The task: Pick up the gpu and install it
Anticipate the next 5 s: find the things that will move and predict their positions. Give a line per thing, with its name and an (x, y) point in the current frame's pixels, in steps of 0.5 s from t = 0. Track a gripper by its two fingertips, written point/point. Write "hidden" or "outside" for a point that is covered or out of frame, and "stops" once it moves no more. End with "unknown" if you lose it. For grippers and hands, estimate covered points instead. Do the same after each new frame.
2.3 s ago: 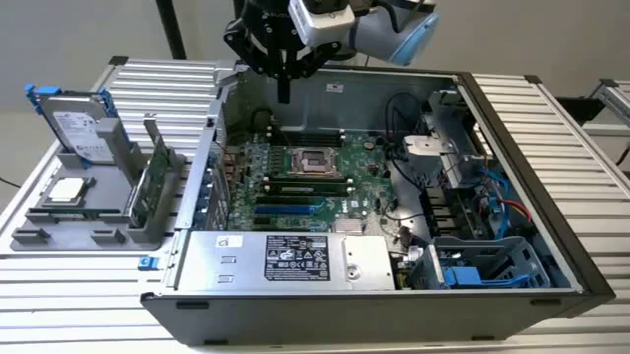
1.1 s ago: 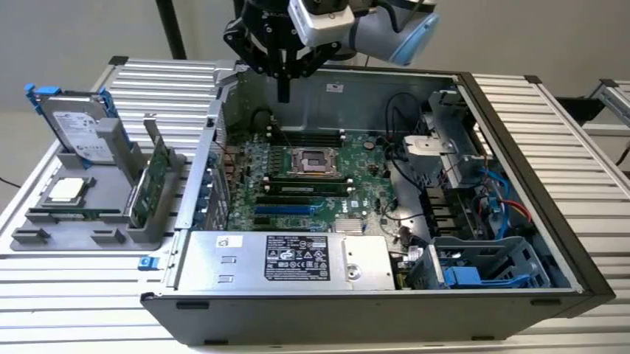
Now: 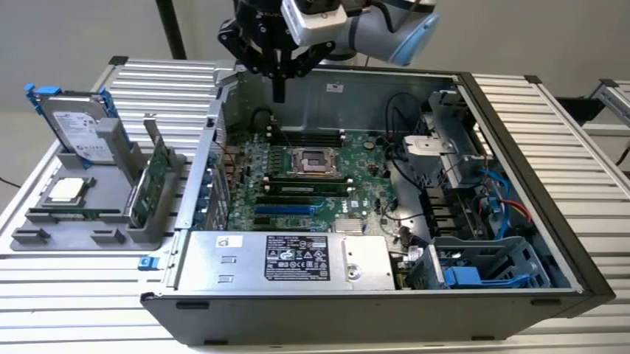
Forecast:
gripper: (280, 99)/(280, 99) (276, 99)/(276, 99) (272, 99)/(272, 99) (269, 99)/(269, 99) (266, 99)/(266, 99) (263, 99)/(263, 99) (260, 99)/(260, 99) (257, 99)/(257, 99) (255, 99)/(255, 99) (252, 98)/(252, 98) (249, 98)/(249, 98)

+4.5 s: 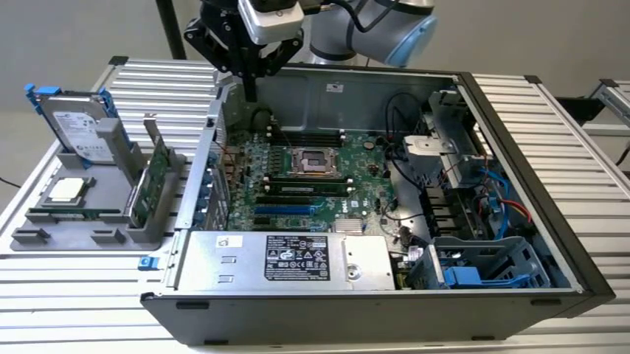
gripper: (252, 98)/(252, 98) (249, 98)/(249, 98) (246, 98)/(246, 98) (243, 98)/(243, 98) (239, 98)/(239, 98) (236, 98)/(236, 98) (233, 98)/(233, 98) (230, 98)/(230, 98) (227, 98)/(227, 98) (223, 98)/(223, 98) (220, 98)/(220, 98)

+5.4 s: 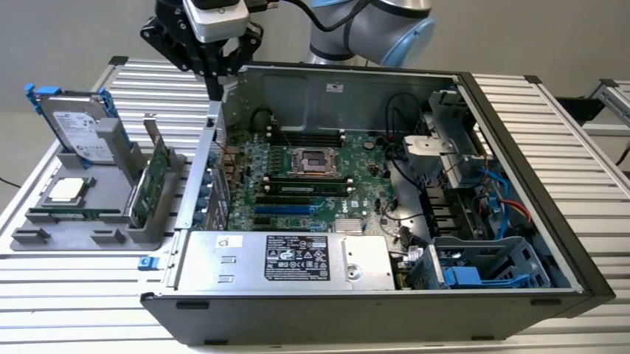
gripper: (217, 98)/(217, 98) (214, 98)/(214, 98) (211, 97)/(211, 97) (208, 97)/(208, 97) (206, 97)/(206, 97) (203, 97)/(203, 97) (199, 97)/(199, 97) (195, 97)/(195, 97) (190, 97)/(190, 97) (185, 97)/(185, 97) (181, 97)/(181, 97)

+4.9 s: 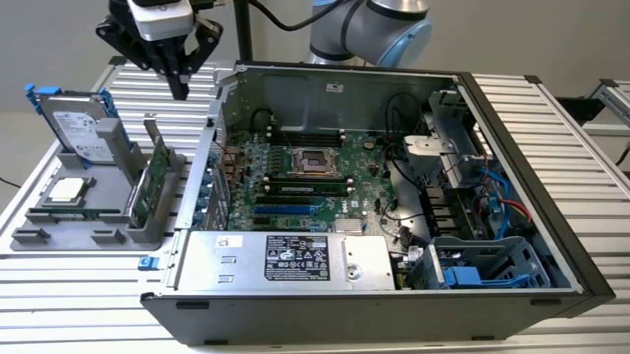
gripper: (182, 97)/(182, 97) (178, 97)/(178, 97) (175, 96)/(175, 96) (172, 96)/(172, 96) (168, 96)/(168, 96) (164, 96)/(164, 96) (159, 96)/(159, 96) (154, 96)/(154, 96) (148, 96)/(148, 96) (140, 96)/(140, 96) (133, 95)/(133, 95)

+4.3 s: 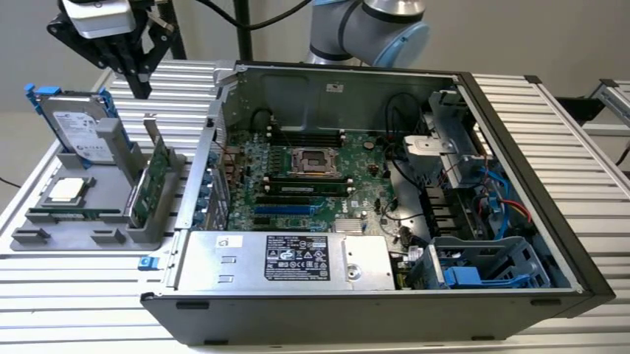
gripper: (143, 96)/(143, 96) (135, 95)/(135, 95) (128, 95)/(128, 95) (120, 95)/(120, 95) (113, 95)/(113, 95) (106, 95)/(106, 95) (104, 95)/(104, 95) (104, 95)/(104, 95) (104, 95)/(104, 95) (104, 95)/(104, 95) (123, 91)/(78, 88)

